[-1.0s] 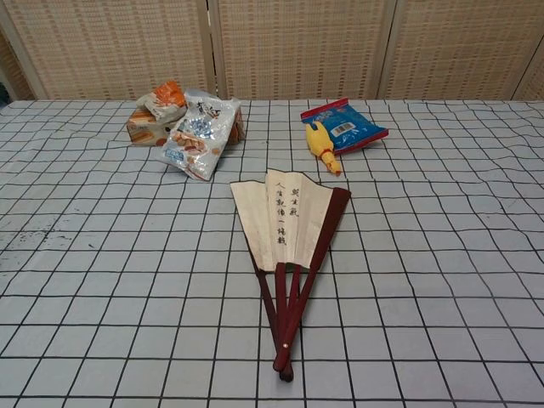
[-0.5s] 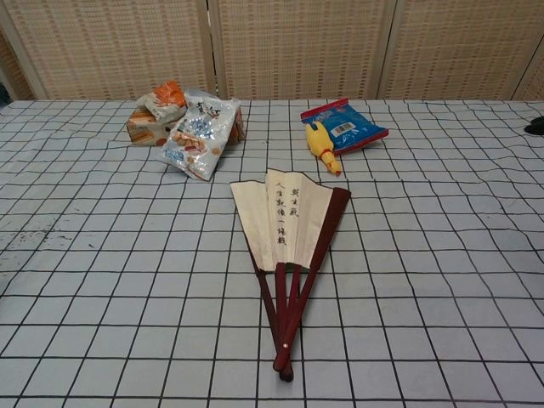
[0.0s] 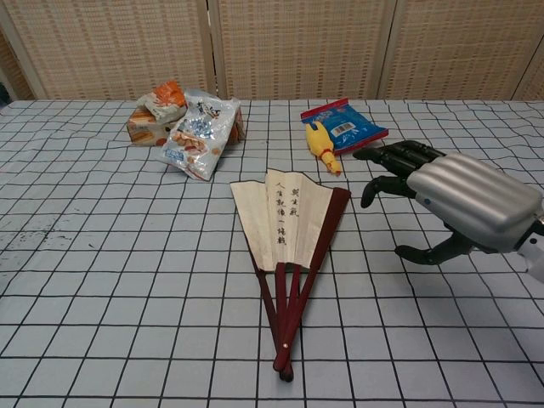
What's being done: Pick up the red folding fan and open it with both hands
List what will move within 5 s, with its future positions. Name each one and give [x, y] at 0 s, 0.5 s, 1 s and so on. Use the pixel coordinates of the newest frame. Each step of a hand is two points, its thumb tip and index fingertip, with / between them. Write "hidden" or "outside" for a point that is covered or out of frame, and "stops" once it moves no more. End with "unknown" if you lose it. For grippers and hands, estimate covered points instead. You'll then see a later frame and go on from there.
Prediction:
red folding fan: [287, 245] [287, 245] [273, 246] [265, 237] [197, 186] [150, 158] [132, 157] [136, 150] [165, 138] [185, 122] [185, 99]
left robot hand: outside outside outside outside [2, 231]/[44, 177] [88, 217]/[100, 171] [134, 212]/[129, 175] [132, 181]/[120, 170] [101, 170]/[90, 165] [87, 152]/[71, 148] [87, 161]/[68, 139]
right robot hand: [396, 249]/[364, 206] [344, 268]/[321, 231] [312, 263]/[296, 240] [296, 233]/[287, 220] [257, 170]/[256, 159] [196, 141]/[199, 128] [169, 141]/[172, 127] [162, 137]/[168, 123] [203, 91]/[208, 75] [239, 77]/[243, 58] [256, 54]/[258, 36]

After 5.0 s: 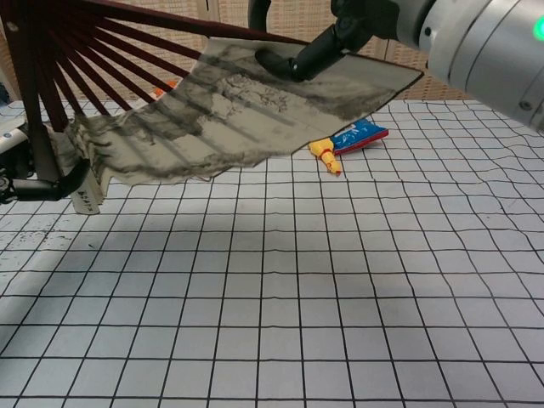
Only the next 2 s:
red folding fan: [185, 99] [210, 102] [236, 114] [278, 159] [321, 207]
left robot hand: [87, 161]/[68, 139] [77, 158]/[77, 109] [64, 166]/[73, 113] [49, 200]/[62, 141] [46, 231]/[65, 166]
right robot hand: [256, 54]/[258, 36] [292, 50]/[293, 32] [334, 64]/[334, 49] [405, 140]/[374, 99] [463, 221]/[388, 134]

